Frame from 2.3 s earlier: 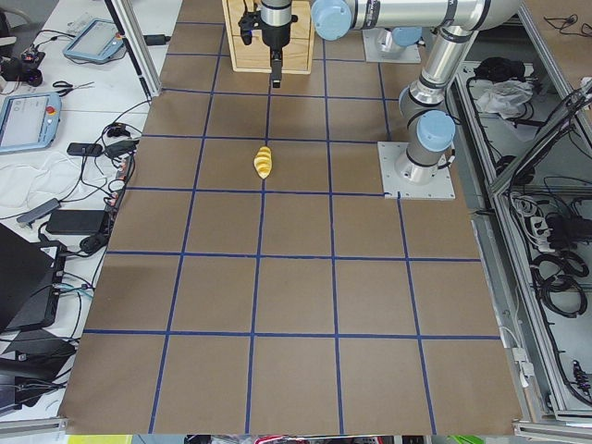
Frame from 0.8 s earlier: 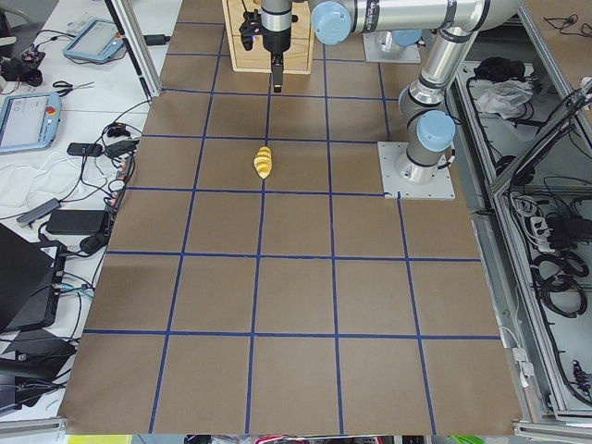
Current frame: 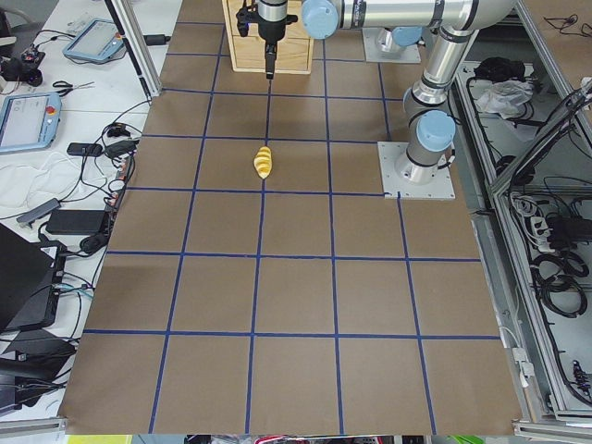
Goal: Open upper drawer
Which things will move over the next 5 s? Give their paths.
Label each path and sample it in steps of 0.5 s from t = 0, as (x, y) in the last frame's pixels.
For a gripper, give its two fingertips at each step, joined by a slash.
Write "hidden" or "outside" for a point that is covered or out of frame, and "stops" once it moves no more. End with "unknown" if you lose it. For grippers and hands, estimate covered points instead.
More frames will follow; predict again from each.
robot's left gripper: (271, 79)/(272, 59) (267, 60)/(271, 39) (266, 52)/(269, 30) (265, 50)/(266, 28) (264, 48)/(264, 26) (268, 43)/(267, 22) (271, 40)/(271, 18) stops

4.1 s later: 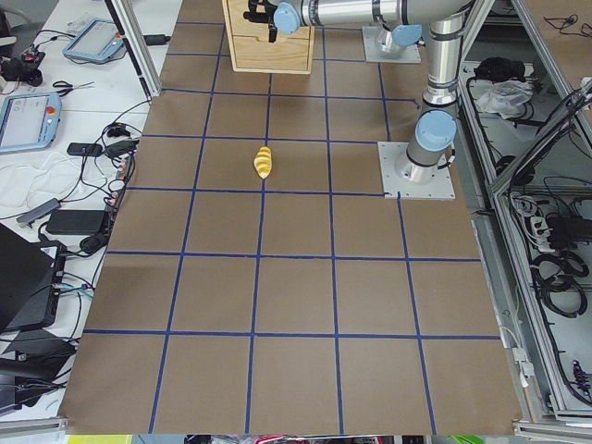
robot's left gripper: (272, 41)/(272, 19) (272, 42)/(273, 21) (271, 42)/(272, 21) (270, 43)/(271, 22) (269, 46)/(270, 25) (267, 46)/(268, 26) (266, 46)/(268, 26) (264, 47)/(266, 28) (262, 49)/(264, 30) (259, 52)/(262, 33) (257, 54)/(260, 35)

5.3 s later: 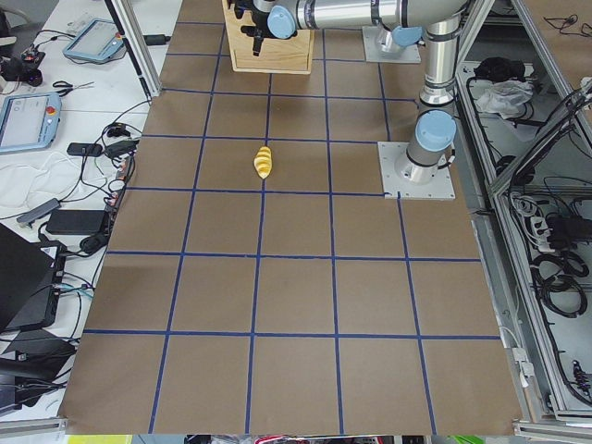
robot's left gripper: (256, 55)/(260, 37) (254, 58)/(257, 40) (252, 60)/(256, 42) (251, 62)/(256, 43) (249, 65)/(254, 47) (248, 66)/(252, 48) (248, 65)/(253, 47) (254, 60)/(258, 43) (258, 72)/(258, 54) (268, 76)/(266, 57) (273, 79)/(270, 60)

